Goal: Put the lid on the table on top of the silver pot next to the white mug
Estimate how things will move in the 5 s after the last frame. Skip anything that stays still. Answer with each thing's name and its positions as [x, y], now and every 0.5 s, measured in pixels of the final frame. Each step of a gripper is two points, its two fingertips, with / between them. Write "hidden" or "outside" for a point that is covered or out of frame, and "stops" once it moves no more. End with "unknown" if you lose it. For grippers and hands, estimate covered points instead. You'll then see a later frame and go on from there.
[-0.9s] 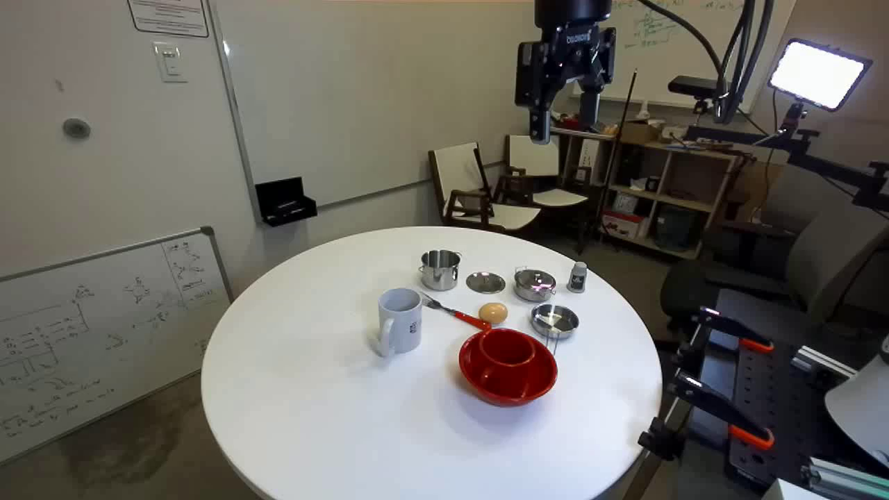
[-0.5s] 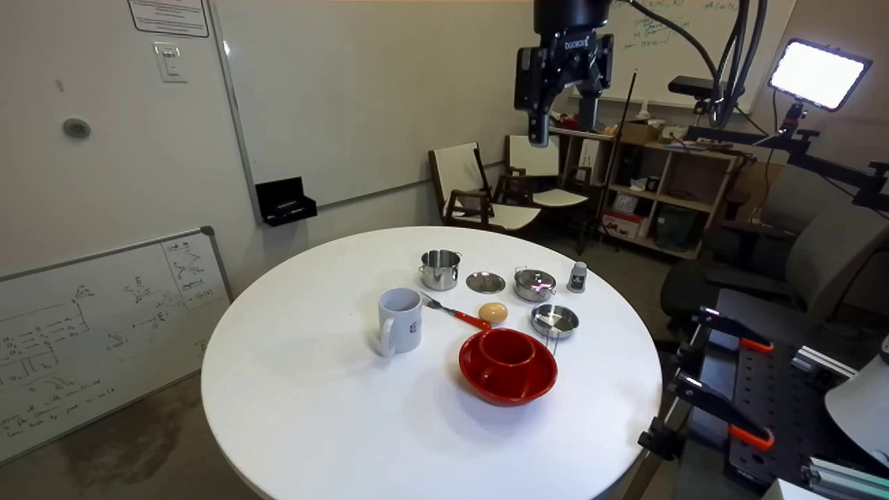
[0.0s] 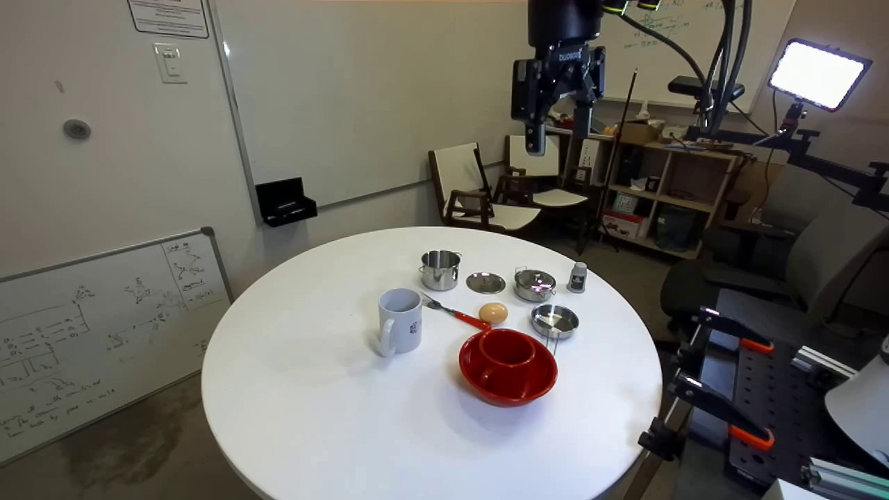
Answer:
gripper: [577, 137]/[535, 155] [542, 187]/[500, 201] [529, 221]/[491, 233] [527, 228]/[490, 239] [525, 238]/[489, 248] [509, 253]/[478, 264] [506, 259]/[476, 268] [508, 262]/[478, 270] [505, 265]/[475, 273] [498, 272]/[472, 278] [491, 279]/[482, 281]

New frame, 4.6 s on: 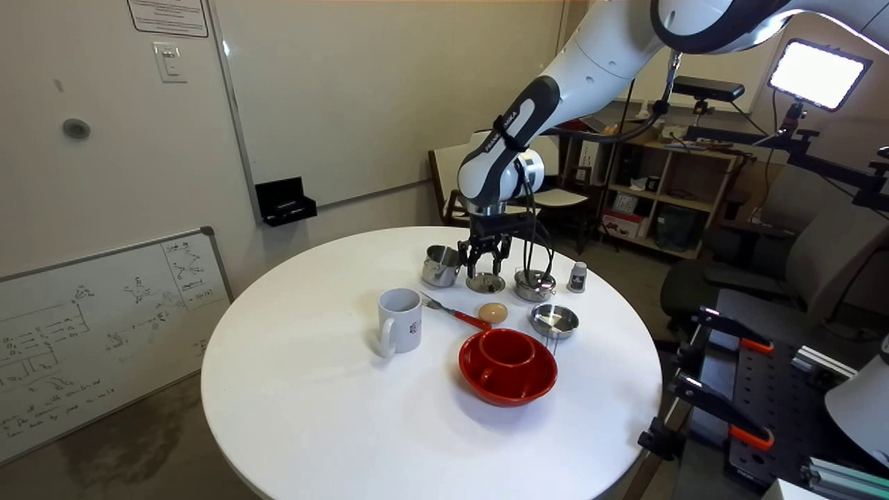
round silver lid: [485, 282] [485, 282] [485, 281] [485, 276] [474, 252] [459, 244] [444, 256] [443, 261] [440, 261] stops
gripper: [496, 272]/[474, 278] [490, 281]/[484, 282] [487, 281]/[487, 281] [489, 277]/[488, 277] [478, 248]/[477, 249] [458, 241]/[458, 241] [448, 253]/[447, 253] [446, 259]/[446, 259] [444, 259]/[443, 260] stops

